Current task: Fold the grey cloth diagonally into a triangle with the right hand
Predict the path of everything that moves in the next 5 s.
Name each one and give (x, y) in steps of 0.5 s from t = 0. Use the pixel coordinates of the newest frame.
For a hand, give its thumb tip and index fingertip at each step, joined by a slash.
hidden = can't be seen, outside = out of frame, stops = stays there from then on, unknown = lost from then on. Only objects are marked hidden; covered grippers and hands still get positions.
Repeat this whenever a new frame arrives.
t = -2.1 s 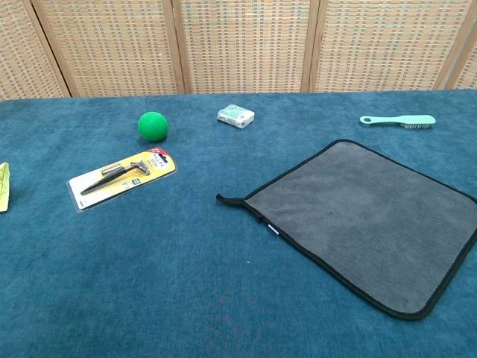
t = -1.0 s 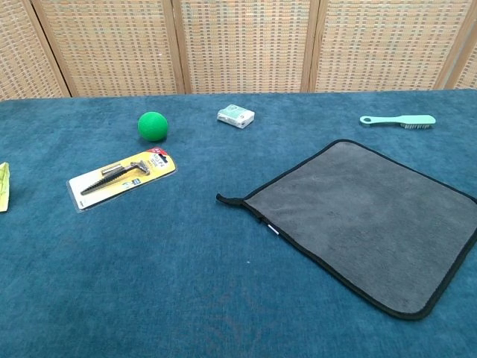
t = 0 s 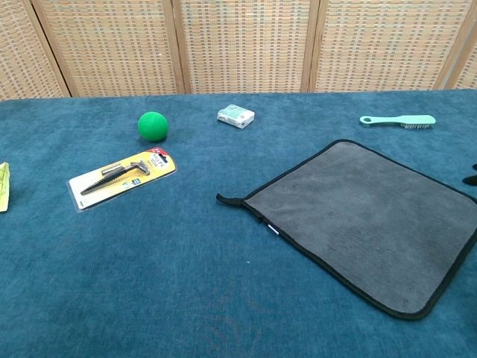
five-fingered robot hand: (476, 312)/(464, 181) (467, 316)/(424, 198) (438, 314)/(405, 204) (422, 320)/(395, 213) (414, 324)/(387, 218) (409, 325)/(384, 220) (405, 310)/(382, 219) (408, 283)/(388, 227) (409, 282)/(405, 269) (407, 277)/(412, 271) (404, 269)/(411, 263)

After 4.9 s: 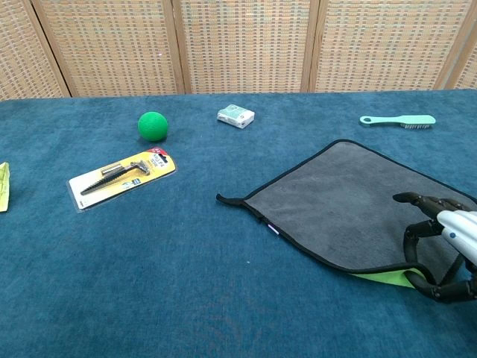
grey and green cloth: (370, 216) (369, 214) (367, 207) (363, 201) (359, 196) (358, 191) (358, 187) (358, 185) (360, 181) stops
five-fingered robot hand: (405, 273)/(412, 267) (400, 254)/(405, 247) (383, 210)/(388, 202) (364, 184)/(367, 177) (344, 172)/(347, 166) (340, 159)/(343, 152) (344, 150)/(347, 143) (344, 149)/(347, 142) (354, 144)/(358, 137) (352, 141)/(356, 135) (350, 139)/(354, 133)

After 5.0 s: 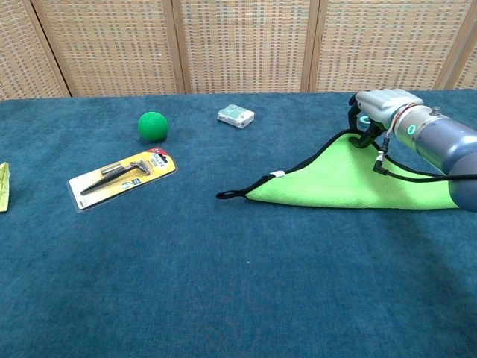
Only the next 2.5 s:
five-fingered robot hand: (350, 139)/(354, 133) (350, 139)/(353, 133) (349, 139)/(353, 133) (349, 141)/(349, 135) (352, 139)/(346, 111) (365, 142)/(353, 102)

